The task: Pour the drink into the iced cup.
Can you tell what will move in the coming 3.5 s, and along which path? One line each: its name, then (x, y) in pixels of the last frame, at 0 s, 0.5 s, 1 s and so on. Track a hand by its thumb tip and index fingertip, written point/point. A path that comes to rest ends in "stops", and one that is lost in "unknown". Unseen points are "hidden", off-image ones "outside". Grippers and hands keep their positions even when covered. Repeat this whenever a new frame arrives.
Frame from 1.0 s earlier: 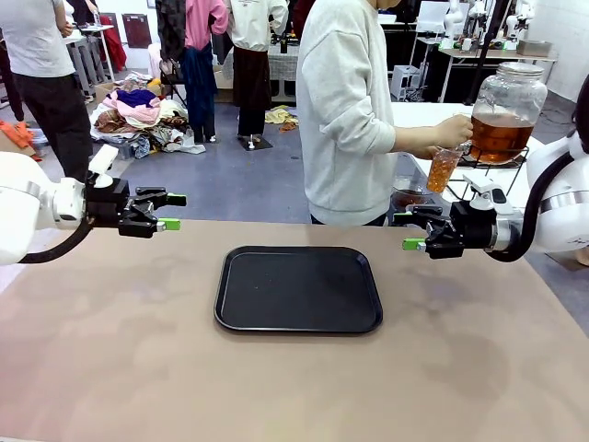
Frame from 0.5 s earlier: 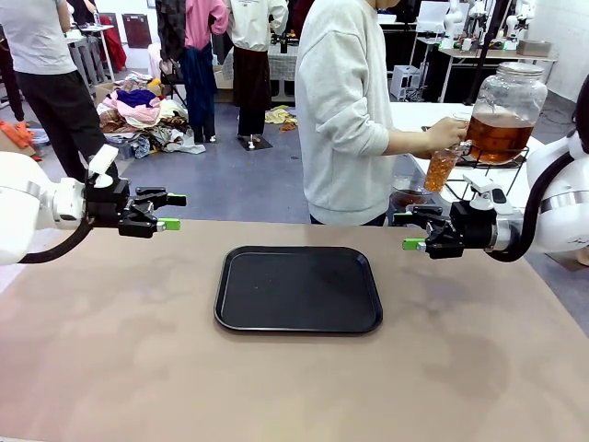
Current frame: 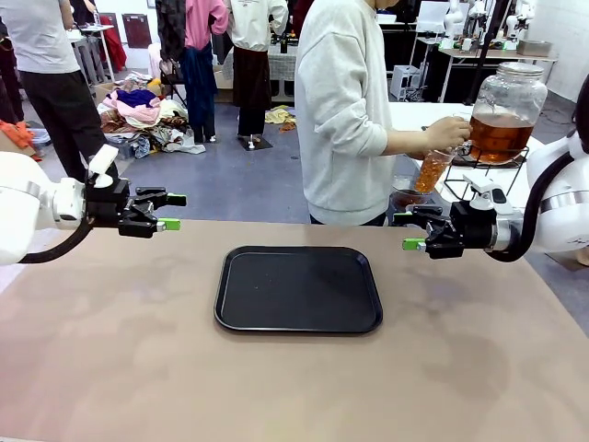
clear plastic cup of iced tea: (432, 171) (421, 161) (426, 142) (441, 136) (456, 130) (462, 127) stops
hand on the left: (466, 122)/(472, 128) (457, 132)/(466, 141) (431, 159)/(439, 167) (406, 184)/(408, 192) (381, 210)/(377, 217) (364, 220)/(359, 227) (367, 220)/(362, 228) (338, 221)/(331, 230)
hand on the right: (423, 157)/(442, 156) (413, 149)/(432, 147) (420, 134)/(436, 130) (438, 132)/(451, 126) (456, 130)/(466, 122) (433, 128)/(443, 116) (394, 183)/(401, 182) (386, 200)/(391, 197)

